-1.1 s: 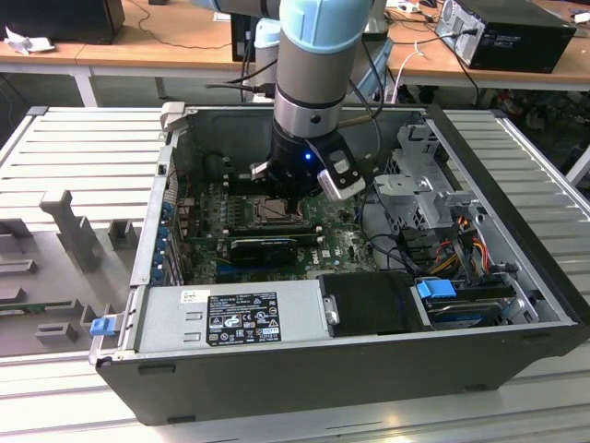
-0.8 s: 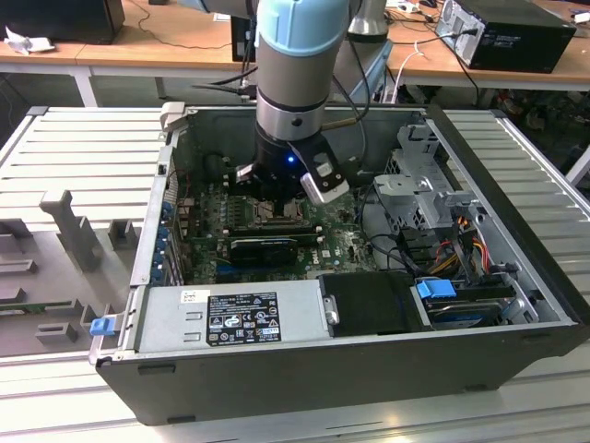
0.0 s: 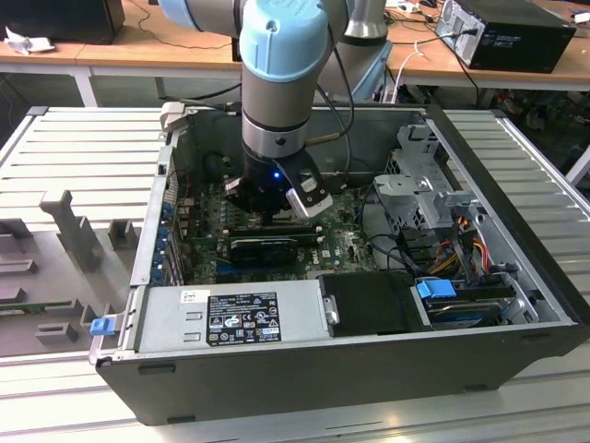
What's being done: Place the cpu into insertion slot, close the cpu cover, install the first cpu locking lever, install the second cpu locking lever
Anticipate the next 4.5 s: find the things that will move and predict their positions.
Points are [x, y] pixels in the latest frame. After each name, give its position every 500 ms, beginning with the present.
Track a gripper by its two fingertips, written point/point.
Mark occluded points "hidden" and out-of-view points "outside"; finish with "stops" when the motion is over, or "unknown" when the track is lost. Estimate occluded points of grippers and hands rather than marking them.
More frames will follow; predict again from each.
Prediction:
gripper: [267, 224]/[267, 224] [261, 225]/[260, 225] [258, 225]/[258, 225] [255, 227]/[254, 227] [254, 227]/[254, 227] [254, 227]/[254, 227] [253, 227]/[253, 227] [251, 221]/[251, 221] [251, 218]/[251, 218] [251, 213]/[251, 213]

